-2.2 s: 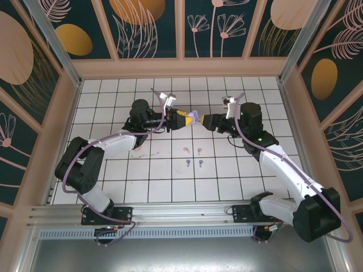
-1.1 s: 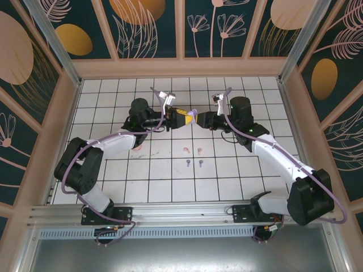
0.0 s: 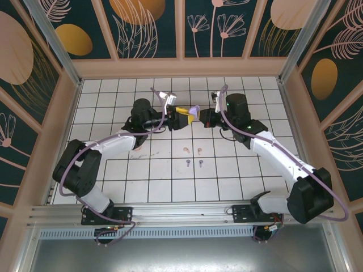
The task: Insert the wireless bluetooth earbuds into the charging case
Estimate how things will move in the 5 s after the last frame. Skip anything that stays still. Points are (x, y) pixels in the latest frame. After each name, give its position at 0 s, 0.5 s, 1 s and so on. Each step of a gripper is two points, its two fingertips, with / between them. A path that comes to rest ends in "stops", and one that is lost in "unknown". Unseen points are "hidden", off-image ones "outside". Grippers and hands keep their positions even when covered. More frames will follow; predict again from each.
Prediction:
purple charging case: (194, 113) (198, 112) (199, 114) (194, 116) (189, 117) (189, 117) (187, 116) (177, 110) (166, 104) (152, 98) (145, 95)
robot's left gripper: (190, 113)/(193, 117) (186, 104)/(191, 112) (185, 114)/(189, 121) (187, 118)/(190, 124) (187, 119)/(189, 124) (188, 120)/(189, 122) (188, 120)/(189, 123) (176, 106)/(178, 109) (166, 102)/(169, 105) (154, 99)/(157, 102) (146, 96)/(150, 98)
robot's right gripper: (199, 114)/(199, 114) (205, 109)/(205, 109) (202, 115)/(202, 115) (195, 117)/(195, 117) (194, 117)/(194, 117) (194, 117)/(194, 117) (195, 115)/(202, 112) (200, 124)/(209, 123) (189, 151)/(197, 152) (187, 160)/(194, 161) (185, 160)/(192, 161)

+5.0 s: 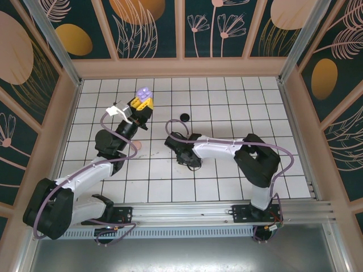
purple charging case: (144, 95) (145, 95) (146, 95) (147, 95) (148, 95) (152, 96) (160, 102) (166, 100) stops
robot's left gripper: (146, 96)/(150, 98) (147, 97)/(151, 99) (149, 97)/(152, 99) (149, 96)/(152, 99) (149, 96)/(153, 98) (154, 98)/(157, 102) (161, 103)/(164, 107) (167, 101)/(170, 105) stops
robot's right gripper: (185, 160)/(192, 161) (187, 160)/(192, 161) (186, 159)/(191, 160) (186, 160)/(190, 161) (187, 158)/(189, 159) (187, 128)/(190, 129) (190, 84)/(193, 84) (173, 83)/(176, 83) (167, 92)/(171, 92) stops

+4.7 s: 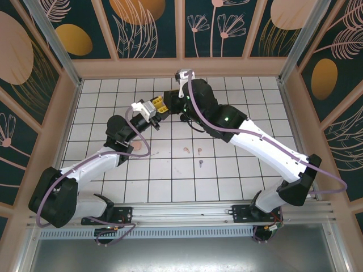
robot's right gripper: (166, 93)/(170, 93) (167, 95)/(170, 94) (166, 99)/(169, 98) (161, 95)/(177, 92) (199, 110)/(212, 115) (198, 152)/(208, 155) (200, 161)/(207, 163) (198, 159)/(205, 161) stops

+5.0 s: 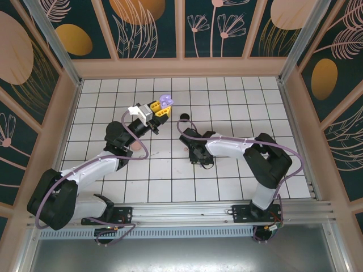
purple charging case: (166, 101) (166, 101) (166, 100) (166, 100) (167, 99) (169, 98) (171, 97) (175, 96) stops
purple earbud: (164, 104) (164, 103) (164, 103) (164, 102) (165, 101) (167, 100) (169, 100) (173, 99) stops
robot's left gripper: (167, 103)/(170, 107) (167, 103)/(170, 106) (167, 102)/(170, 105) (167, 101)/(170, 105) (168, 101)/(171, 104) (168, 100)/(171, 104) (171, 99)/(174, 103) (177, 98)/(179, 101) stops
robot's right gripper: (197, 161)/(203, 161) (197, 161)/(203, 161) (198, 161)/(202, 161) (199, 161)/(202, 161) (200, 162)/(202, 162) (199, 145)/(201, 145) (197, 97)/(200, 98) (188, 79)/(191, 80) (181, 84)/(184, 84) (179, 84)/(181, 85) (179, 87)/(181, 87)

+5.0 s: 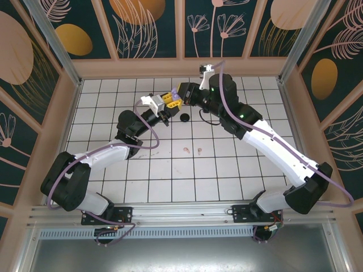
purple charging case: (177, 95) (178, 95) (177, 94) (178, 100) (180, 107) (181, 112) (179, 109) (175, 108) (172, 113) hidden hidden
purple earbud: (175, 97) (176, 97) (175, 96) (177, 102) (178, 109) hidden hidden hidden hidden hidden hidden
robot's left gripper: (178, 95)/(181, 99) (179, 95)/(182, 99) (179, 95)/(182, 98) (180, 100)/(182, 103) (180, 110)/(182, 113) (181, 112)/(183, 116) (178, 110)/(181, 112) (171, 110)/(173, 110) (173, 115)/(176, 115) (172, 122)/(174, 121) (166, 121)/(174, 120)
robot's right gripper: (179, 87)/(181, 87) (179, 91)/(182, 91) (179, 89)/(190, 90) (188, 77)/(198, 79) (179, 90)/(182, 91) (180, 101)/(180, 101) (211, 106)/(214, 107) (209, 126)/(213, 128) (203, 128)/(206, 129) (198, 124)/(204, 126) (194, 119)/(204, 123)

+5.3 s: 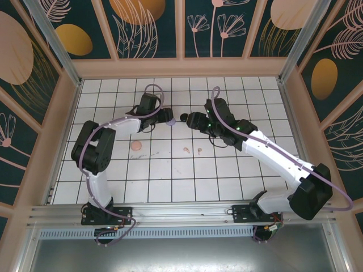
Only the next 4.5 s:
robot's left gripper: (161, 115)/(170, 114) (138, 98)/(152, 96) (112, 100)/(130, 93) (92, 105)/(106, 91) (87, 107)/(99, 91) (87, 107)/(98, 91) (87, 107)/(99, 91) (88, 106)/(100, 91) (86, 99)/(99, 85) (87, 101)/(101, 86)
robot's right gripper: (190, 120)/(202, 123) (174, 127)/(186, 129) (146, 138)/(158, 134) (134, 144)/(145, 137) (132, 145)/(143, 138) (132, 148)/(144, 140) (133, 152)/(144, 143) (130, 151)/(142, 142) (134, 153)/(143, 142) (133, 154)/(142, 144)

